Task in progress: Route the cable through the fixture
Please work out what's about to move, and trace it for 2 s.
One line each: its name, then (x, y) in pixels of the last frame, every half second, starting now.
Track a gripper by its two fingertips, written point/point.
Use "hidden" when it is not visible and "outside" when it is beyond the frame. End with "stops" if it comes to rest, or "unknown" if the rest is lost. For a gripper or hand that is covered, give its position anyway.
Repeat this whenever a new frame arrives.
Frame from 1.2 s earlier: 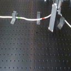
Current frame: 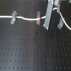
white cable with colored markers: (39, 19) (39, 17) (39, 18) (38, 20) (37, 20)
robot gripper: (58, 13)/(58, 11) (60, 12)/(60, 11) (59, 13)/(59, 12) (58, 15)/(58, 14) (56, 17)/(56, 16)

